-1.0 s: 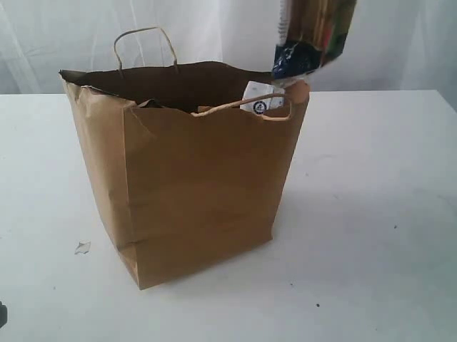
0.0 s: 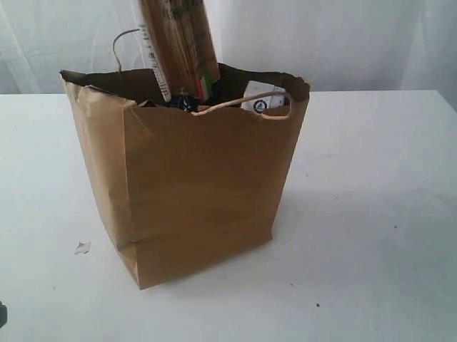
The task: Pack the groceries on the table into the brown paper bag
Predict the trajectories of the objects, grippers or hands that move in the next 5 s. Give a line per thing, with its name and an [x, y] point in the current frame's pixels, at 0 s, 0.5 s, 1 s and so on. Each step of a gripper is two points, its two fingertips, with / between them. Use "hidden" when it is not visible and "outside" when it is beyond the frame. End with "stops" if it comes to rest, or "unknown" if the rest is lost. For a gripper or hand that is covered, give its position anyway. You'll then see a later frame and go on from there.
spaghetti packet: [176, 39] [183, 53] [187, 63] [187, 72] [187, 83] [167, 92] [129, 124] [108, 165] [104, 173] stops
robot's right gripper: outside outside [140, 11]/outside [149, 34]/[182, 17] [186, 71]/[214, 53] [193, 118]/[228, 97] [175, 132]/[226, 102] [171, 126]/[223, 97] [233, 46]/[250, 39] [379, 131]/[379, 131] [445, 255]/[445, 255]

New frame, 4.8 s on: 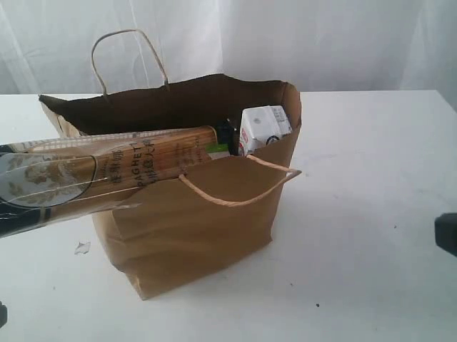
robot's right gripper: [429, 226]/[429, 226] [430, 278]/[430, 278] [408, 313]/[408, 313] [423, 300]/[423, 300] [434, 290]/[435, 290] [435, 290]/[435, 290] [436, 289]/[436, 289] [440, 287]/[440, 287] stops

